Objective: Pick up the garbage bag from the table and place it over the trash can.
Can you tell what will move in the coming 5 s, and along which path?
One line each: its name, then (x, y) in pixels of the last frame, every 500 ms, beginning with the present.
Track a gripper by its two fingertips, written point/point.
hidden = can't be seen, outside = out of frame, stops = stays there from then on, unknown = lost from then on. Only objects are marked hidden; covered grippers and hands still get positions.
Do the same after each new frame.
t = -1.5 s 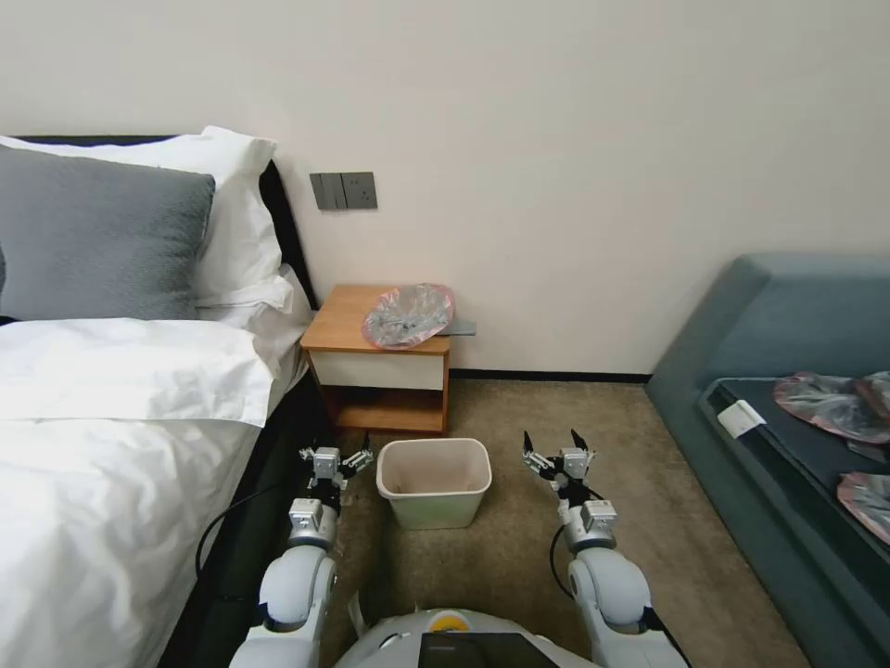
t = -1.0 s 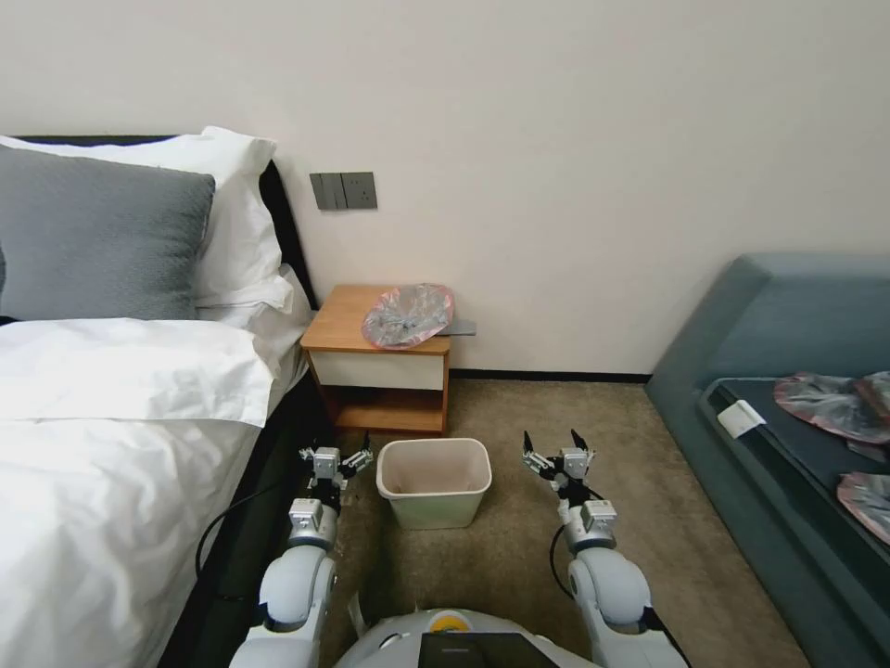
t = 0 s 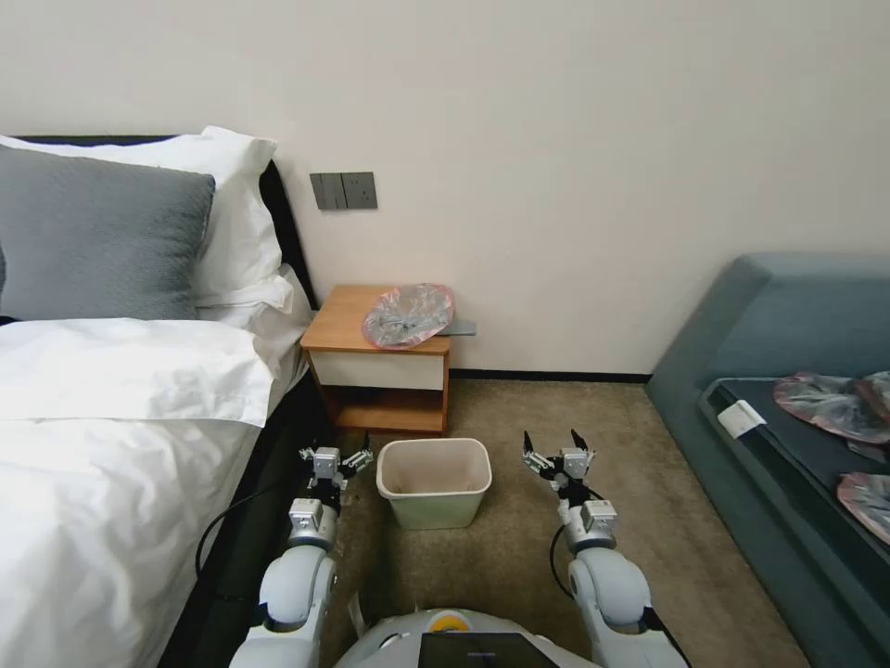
robot's left gripper: (323, 429)/(368, 430) (323, 429)/(368, 430) (323, 429)/(368, 430) (313, 423)/(362, 423) (272, 405)/(334, 397) (297, 418)/(354, 419) (299, 421)/(354, 420) (294, 420)/(350, 417) (300, 423)/(356, 420) (303, 424)/(357, 421) (309, 430)/(361, 426)
robot's right gripper: (571, 431)/(526, 433) (571, 431)/(526, 433) (571, 431)/(526, 433) (578, 427)/(530, 428) (618, 411)/(558, 408) (607, 412)/(552, 406) (577, 404)/(540, 391) (527, 372)/(511, 351) (499, 362)/(495, 336) (473, 344)/(470, 317) (464, 333)/(461, 316)

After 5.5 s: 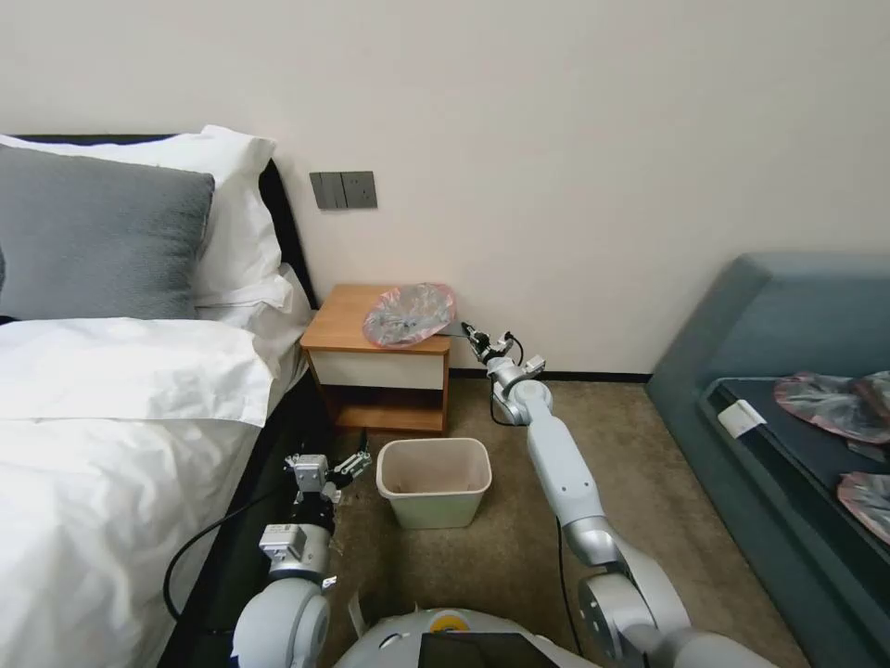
gray garbage bag with red rim: (412, 314) (400, 352) (393, 392) (403, 436) (397, 440) (379, 440) (361, 441) (363, 446) (378, 454) (394, 462) (403, 465)
robot's left gripper: (313, 430)/(365, 428) (314, 433)/(366, 431) (317, 433)/(369, 433) (313, 429)/(366, 428) (312, 428)/(366, 428) (298, 417)/(355, 414) (280, 394)/(341, 390) (272, 390)/(334, 383) (279, 391)/(340, 385) (288, 397)/(347, 392) (302, 405)/(359, 402)
robot's right gripper: (463, 324)/(463, 321) (459, 330)/(459, 330) (454, 379)/(454, 379) (448, 423)/(448, 423) (452, 430)/(452, 430) (418, 409)/(418, 409) (405, 395)/(405, 395) (387, 408)/(387, 407) (437, 432)/(436, 432) (470, 451)/(457, 439) (501, 450)/(479, 428)

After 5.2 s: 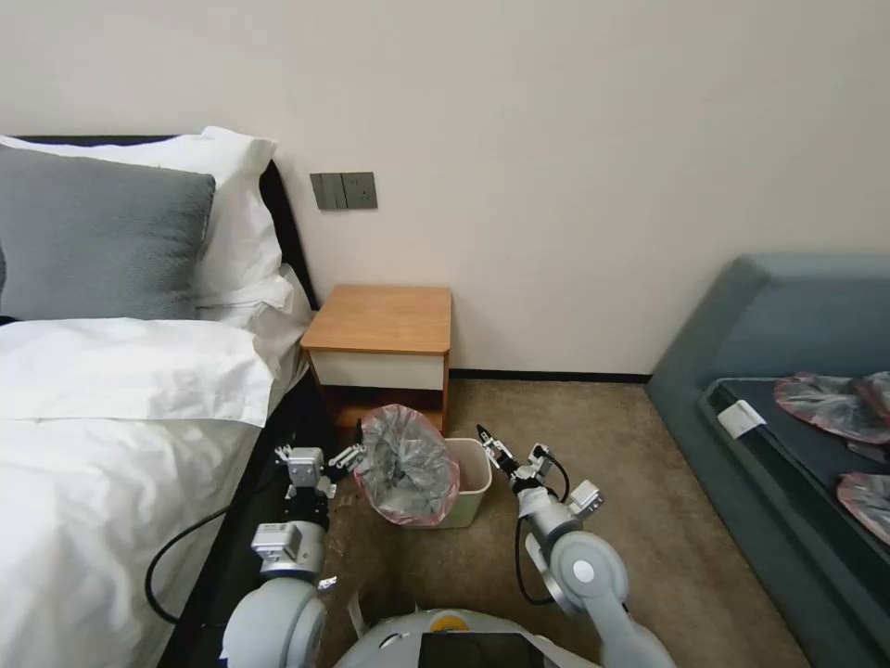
gray garbage bag with red rim: (407, 466) (407, 466) (409, 466) (410, 466) (419, 466) (427, 465) (427, 461) (425, 455) (420, 449) (412, 441) (410, 439)
pale green trash can: (434, 481) (434, 481) (434, 481) (434, 481) (434, 481) (437, 481) (438, 475) (437, 468) (434, 458) (427, 447) (421, 444)
robot's left gripper: (304, 420)/(360, 419) (365, 443)/(400, 446) (364, 447)/(390, 447) (366, 445)/(382, 444) (375, 450)/(392, 450) (382, 450)/(398, 450) (386, 456)/(401, 457) (391, 459)/(397, 459) (387, 439)/(390, 439) (375, 427)/(379, 427) (368, 424)/(372, 424)
robot's right gripper: (500, 449)/(479, 426) (500, 452)/(479, 429) (502, 458)/(481, 434) (506, 459)/(485, 435) (507, 460)/(486, 435) (507, 462)/(487, 437) (506, 463)/(485, 439) (507, 462)/(486, 438) (477, 426)/(446, 417) (455, 429)/(417, 432) (445, 424)/(415, 425)

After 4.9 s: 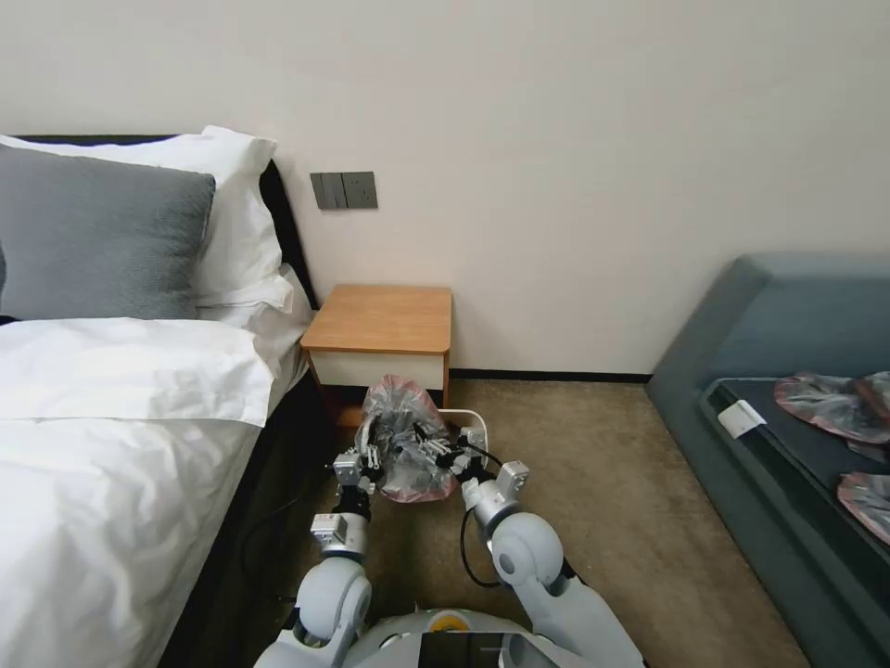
pale green trash can: (421, 444) (419, 444) (415, 440) (414, 439) (414, 437) (412, 433) stops
robot's left gripper: (370, 424)/(373, 424) (364, 427)/(368, 427) (361, 428)/(364, 428) stops
robot's right gripper: (449, 424)/(414, 426) (437, 423)/(424, 423) (442, 401)/(442, 401) (480, 393)/(480, 393) (488, 411)/(484, 410) (502, 432)/(482, 425) (518, 443)/(488, 430) (513, 428)/(495, 411) (492, 428)/(486, 406) (483, 417)/(480, 403) (481, 409)/(481, 407)

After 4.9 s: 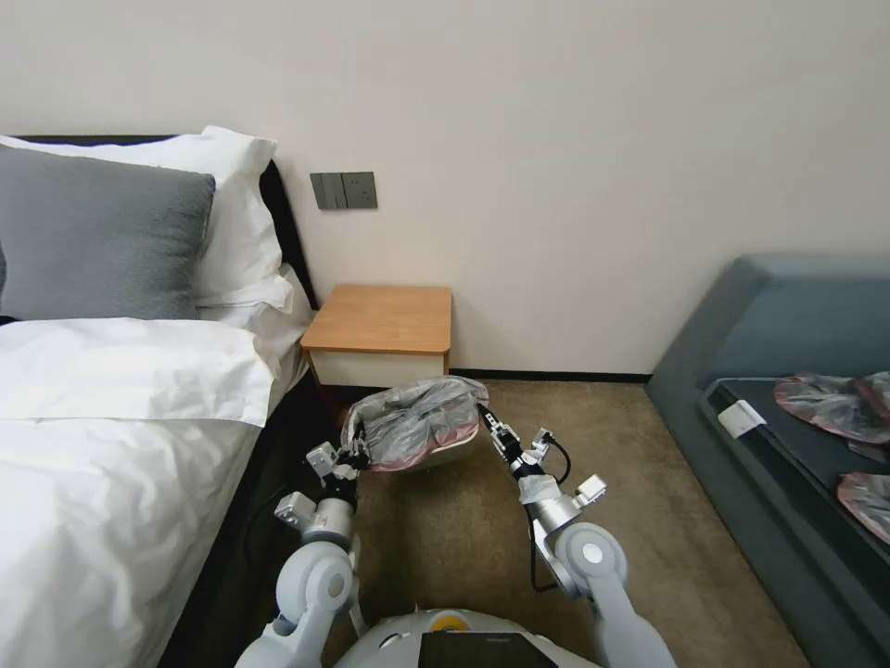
gray garbage bag with red rim: (413, 424) (413, 425) (414, 426) (416, 429) (414, 429) (417, 425) (416, 423) (419, 431) (424, 436) (428, 441) (434, 445)
pale green trash can: (412, 427) (412, 427) (412, 427) (412, 427) (414, 427) (417, 425) (415, 424) (419, 432) (424, 437) (428, 442) (434, 446)
robot's left gripper: (358, 424)/(361, 423) (358, 424)/(361, 423) (358, 422)/(361, 420) (359, 420)/(361, 419) (362, 420)/(364, 418) (364, 420)/(366, 418) (360, 418)/(363, 416) (370, 417)/(373, 416) (376, 417)/(379, 417) (380, 415)/(383, 415) (385, 411)/(388, 412)
robot's right gripper: (481, 410)/(481, 406) (482, 410)/(482, 410) (486, 431)/(486, 431) (492, 434)/(492, 434) (486, 433)/(486, 433) (486, 438)/(486, 438) (509, 442)/(496, 439) (490, 390)/(460, 394) (417, 417)/(400, 440) (412, 437)/(411, 438) (409, 442)/(409, 442)

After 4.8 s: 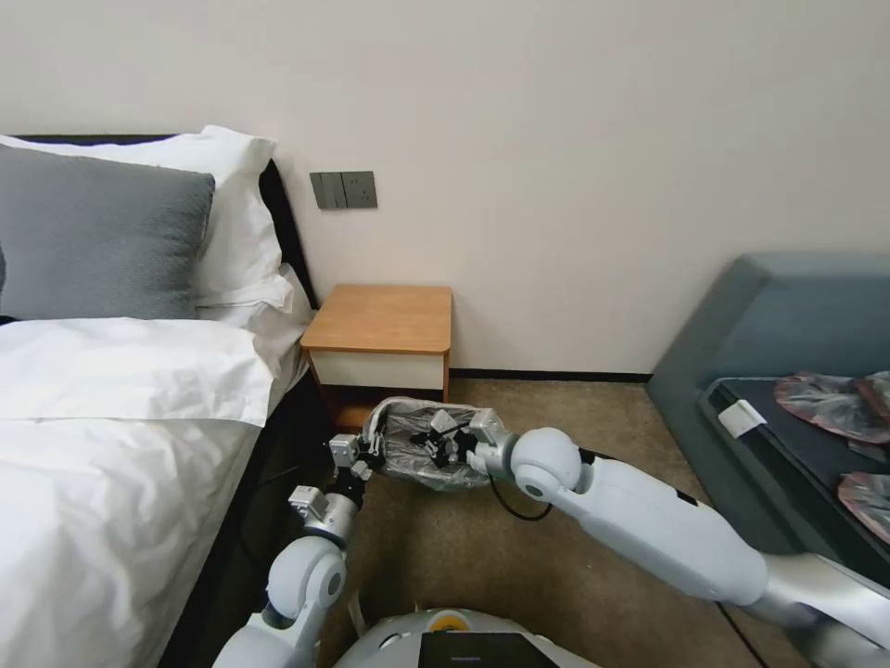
gray garbage bag with red rim: (431, 444) (438, 446) (442, 447) (445, 448) (442, 452) (433, 454) (428, 460) (427, 471) (427, 480) (430, 483) (433, 486)
pale green trash can: (431, 445) (438, 448) (442, 448) (445, 449) (442, 454) (433, 455) (428, 462) (427, 472) (427, 481) (429, 484) (432, 487)
robot's left gripper: (382, 413)/(385, 413) (388, 409)/(391, 409) (393, 405)/(397, 406) (397, 404)/(401, 405) (396, 406)/(400, 407) (386, 417)/(389, 417) (378, 433)/(381, 433) (377, 438)/(380, 438) (376, 451)/(380, 451) (378, 464)/(381, 463) (382, 469)/(385, 468)
robot's right gripper: (410, 440)/(410, 440) (414, 442)/(414, 443) (424, 440)/(424, 440) (417, 432)/(417, 432) (419, 435)/(419, 435) (420, 450)/(420, 450) (467, 412)/(461, 416) (506, 409)/(475, 420) (545, 415)/(493, 425) (571, 431)/(518, 439) (566, 431)/(515, 438)

